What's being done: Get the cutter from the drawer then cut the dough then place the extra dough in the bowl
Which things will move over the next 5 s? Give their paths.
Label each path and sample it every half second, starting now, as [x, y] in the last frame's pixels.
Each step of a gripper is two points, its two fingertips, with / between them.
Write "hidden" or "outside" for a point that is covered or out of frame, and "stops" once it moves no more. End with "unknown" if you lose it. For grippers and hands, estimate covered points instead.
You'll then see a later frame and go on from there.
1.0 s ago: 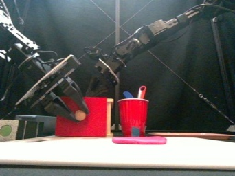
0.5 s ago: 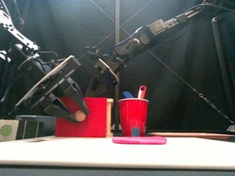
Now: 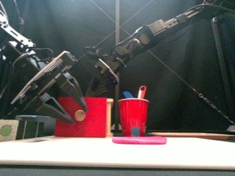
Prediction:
metal dough cutter with handle: hidden hidden hidden hidden hidden hidden hidden hidden [81, 101] [88, 79] [130, 70]
robot's left gripper: [62, 109]/[79, 93] [67, 74]/[73, 51] [69, 62]/[66, 46] [58, 58]/[53, 46] [58, 59]/[53, 46] [58, 59]/[53, 47] [57, 61]/[52, 48] [57, 64]/[51, 52] [56, 65]/[51, 53] [55, 68]/[50, 56] [58, 69]/[55, 57]
robot's right gripper: [92, 96]/[93, 97] [91, 95]/[92, 95] [89, 76]/[89, 76] [87, 71]/[91, 78] [87, 87]/[91, 92] [87, 92]/[92, 96] [88, 97]/[92, 100] [88, 98]/[90, 100] [82, 81]/[84, 83] [93, 52]/[95, 56] [146, 57]/[144, 63]

